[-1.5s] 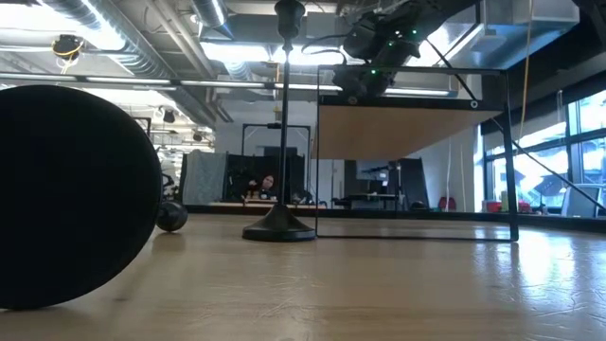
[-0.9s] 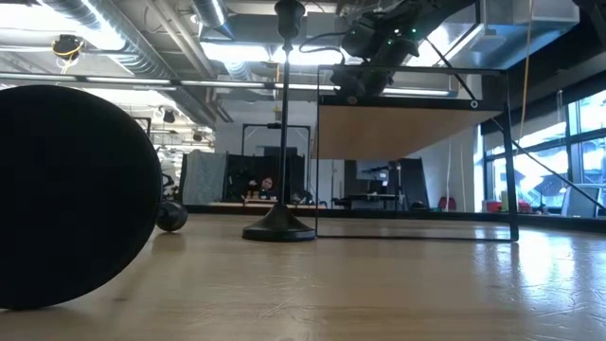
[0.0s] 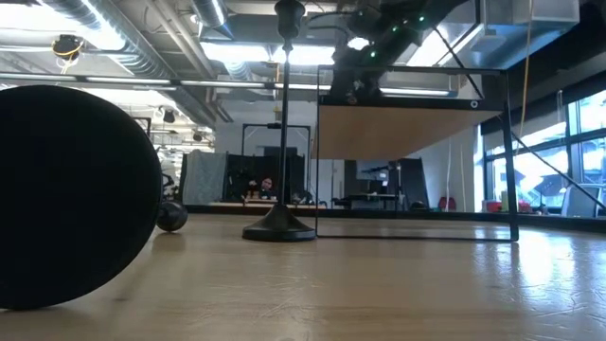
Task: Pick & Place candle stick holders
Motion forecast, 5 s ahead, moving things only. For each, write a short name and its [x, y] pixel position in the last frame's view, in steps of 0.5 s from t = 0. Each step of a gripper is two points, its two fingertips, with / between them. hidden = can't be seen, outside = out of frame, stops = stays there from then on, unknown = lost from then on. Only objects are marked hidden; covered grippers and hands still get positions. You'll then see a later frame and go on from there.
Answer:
robot's right gripper: [324, 101]/[339, 112] [362, 93]/[364, 98] [361, 120]/[361, 120] [348, 122]/[348, 122] [350, 133]/[350, 133] [345, 130]/[345, 130] [346, 134]/[346, 134] [362, 77]/[362, 77] outside outside outside

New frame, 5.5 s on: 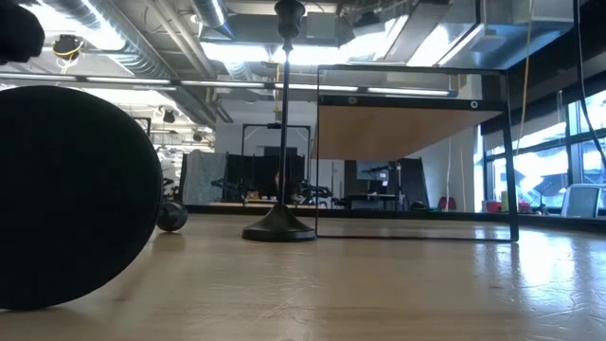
short black candlestick holder: hidden hidden hidden [33, 27] [105, 26] [211, 18] [276, 2] hidden hidden hidden hidden
robot's left gripper: outside outside outside outside [107, 50]/[108, 49] outside outside outside outside outside outside

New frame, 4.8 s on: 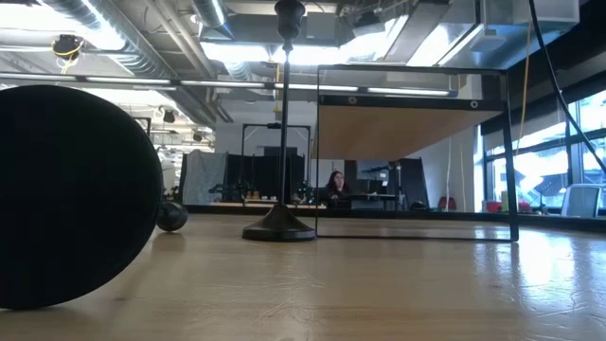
short black candlestick holder: hidden hidden hidden hidden [361, 37] [361, 63] [379, 78] [378, 74] [379, 80] [381, 86] [382, 88]
robot's right gripper: outside outside outside outside [353, 27]/[354, 28] [355, 69]/[356, 69] [374, 85]/[375, 86] [373, 84]/[373, 84] [375, 94]/[376, 95] [374, 100]/[375, 100] [376, 108]/[377, 108]

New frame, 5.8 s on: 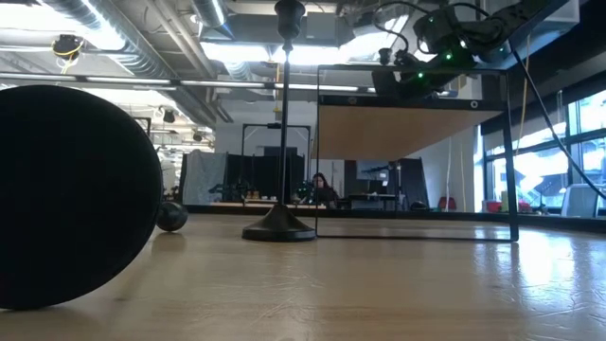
robot's right gripper: [375, 109]/[380, 111] [373, 103]/[383, 106] [379, 102]/[393, 107] [384, 58]/[394, 73] outside/[410, 9] outside outside outside outside outside outside

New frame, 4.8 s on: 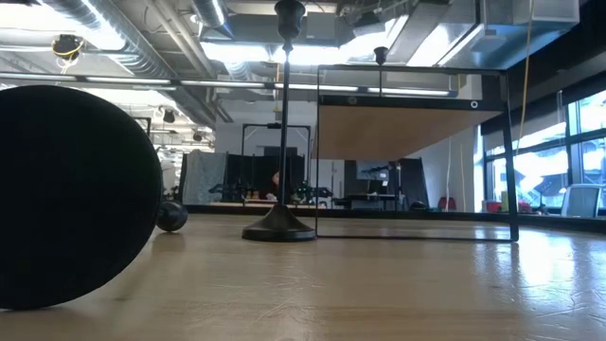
tall black candlestick holder: [83, 199] [83, 199] [83, 199] [83, 199] [83, 199] [83, 199] [93, 203] [122, 116] [174, 23] [168, 8] [167, 14]
robot's left gripper: outside outside [24, 55]/[66, 51] [93, 177]/[136, 162] [125, 205]/[164, 191] [129, 214]/[166, 202] [120, 234]/[147, 226] [157, 163]/[160, 162] outside [173, 1]/[174, 0] [187, 13]/[188, 12]

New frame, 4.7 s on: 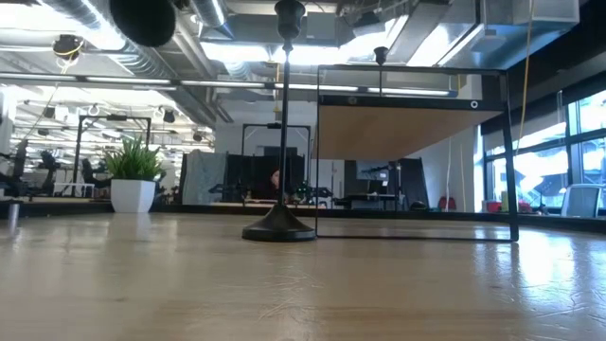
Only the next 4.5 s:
tall black candlestick holder: [148, 11] [180, 15] [223, 21] [267, 26] [301, 36] [328, 48] [335, 59] [330, 63] stops
robot's left gripper: [184, 9]/[186, 9] [195, 11]/[196, 11] [241, 11]/[242, 11] [284, 24]/[285, 23] [303, 40]/[303, 39] [331, 51]/[331, 51] [343, 55]/[343, 55] [341, 55]/[341, 54] [335, 57]/[335, 57] [336, 61]/[336, 61]

